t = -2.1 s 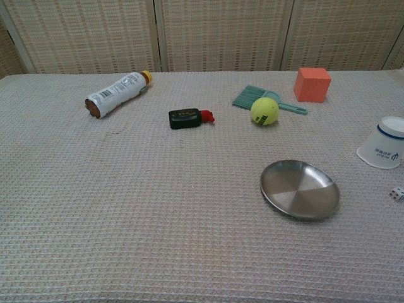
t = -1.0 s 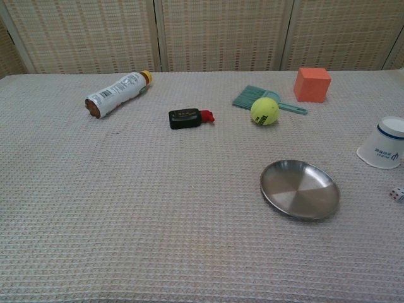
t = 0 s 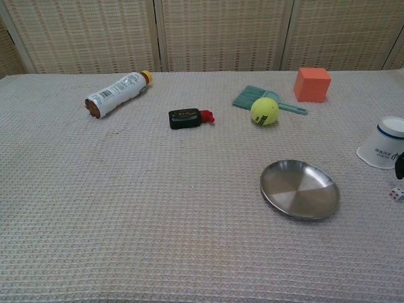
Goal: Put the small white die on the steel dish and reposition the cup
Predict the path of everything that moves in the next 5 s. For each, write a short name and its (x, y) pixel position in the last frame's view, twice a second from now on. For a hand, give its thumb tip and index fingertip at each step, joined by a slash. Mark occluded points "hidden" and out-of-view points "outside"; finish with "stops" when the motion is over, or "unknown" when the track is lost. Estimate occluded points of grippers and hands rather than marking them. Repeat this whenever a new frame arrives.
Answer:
small white die: (397, 194) (397, 194) (397, 195) (398, 196) (400, 196) (401, 196) (403, 193) (377, 188) (335, 185) (304, 193) (304, 193)
silver robot hand with black fingers: (403, 199)/(400, 178) (403, 202)/(398, 185) (403, 202)/(397, 187) (403, 202)/(398, 188) (403, 202)/(392, 187) (403, 202)/(395, 189) (403, 200)/(401, 189) (379, 195)/(373, 184) (340, 189)/(333, 176) (329, 179)/(315, 153) (361, 154)/(330, 110)

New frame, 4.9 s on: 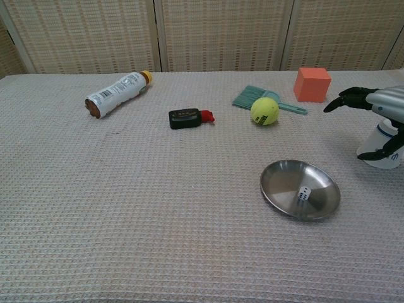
white paper cup with blue stripe: (385, 143) (385, 143) (388, 143) (391, 144) (369, 139) (327, 152) (307, 168) (304, 173) (302, 171) (304, 176) (311, 175)
silver robot hand with black fingers: (358, 157)/(324, 111) (376, 144)/(350, 108) (393, 138)/(375, 118) (390, 141)/(385, 130) (367, 135)/(365, 125) (327, 146)/(323, 136) (305, 160)/(301, 151) (293, 172)/(290, 166) (282, 176)/(283, 172) (281, 180)/(285, 175) (290, 181)/(294, 176)

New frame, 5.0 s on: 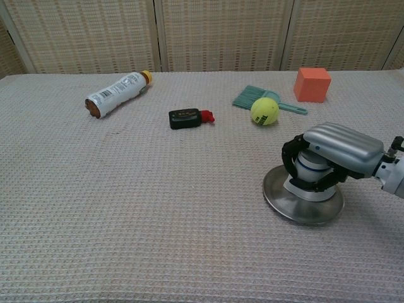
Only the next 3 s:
small white die: hidden hidden (302, 198) hidden hidden hidden (311, 187)
white paper cup with blue stripe: (311, 175) (304, 182) (309, 175) (310, 175) (305, 180) (328, 170) (374, 159)
silver robot hand with black fingers: (290, 181)/(294, 176) (280, 185)/(285, 181) (285, 181)/(290, 175) (287, 181)/(292, 177) (281, 184)/(287, 179) (303, 174)/(309, 169) (349, 162)/(356, 158)

